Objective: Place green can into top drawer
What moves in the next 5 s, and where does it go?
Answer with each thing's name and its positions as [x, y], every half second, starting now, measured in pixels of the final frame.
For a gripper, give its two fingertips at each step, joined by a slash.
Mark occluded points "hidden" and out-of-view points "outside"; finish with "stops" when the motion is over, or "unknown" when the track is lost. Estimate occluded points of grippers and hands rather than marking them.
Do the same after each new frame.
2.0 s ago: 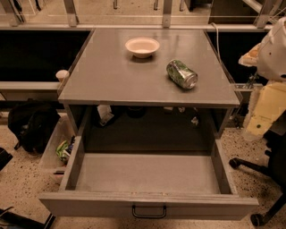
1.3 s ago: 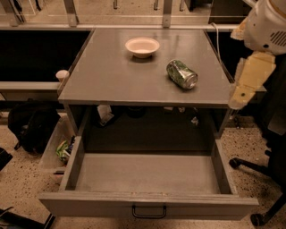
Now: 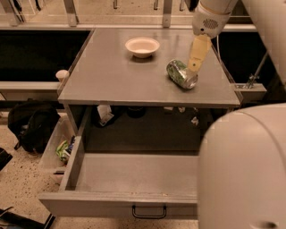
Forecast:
robot gripper: [190, 75]/[190, 47] [187, 74]/[188, 47] [184, 72]/[186, 47] [180, 74]/[183, 49] [172, 83]/[177, 55] [169, 84]/[175, 56] [172, 86]/[179, 59] [171, 86]/[177, 60] [170, 83]/[175, 62] [170, 80]/[173, 63] [170, 78]/[174, 63]

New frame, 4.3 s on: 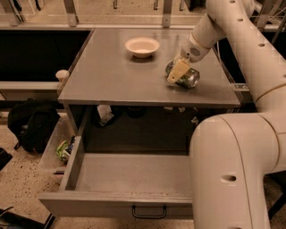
green can: [183, 74] [183, 73] [184, 73] [185, 72] [203, 66] [224, 59] [234, 57] [239, 62] [230, 97] [219, 126] [209, 127]
robot gripper: [169, 81]/[173, 63] [170, 79]/[174, 63] [171, 77]/[174, 62] [172, 76]/[175, 62] [188, 69]/[192, 53] [206, 61]/[212, 41] [212, 60]/[219, 36] [215, 64]/[223, 39] [207, 98]/[214, 73] [198, 127]/[204, 102] [189, 128]/[194, 104]

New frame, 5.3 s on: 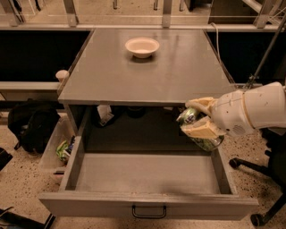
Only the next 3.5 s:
green can: [202, 129] [178, 136] [175, 144] [183, 154] [190, 163] [190, 163] [190, 163] [189, 167]
robot gripper: [182, 129]/[187, 105] [161, 135]/[166, 114] [160, 143]/[163, 124] [168, 152]/[171, 133] [176, 162]/[178, 143] [176, 162]/[178, 143] [176, 162]/[178, 143] [174, 166]/[176, 146]

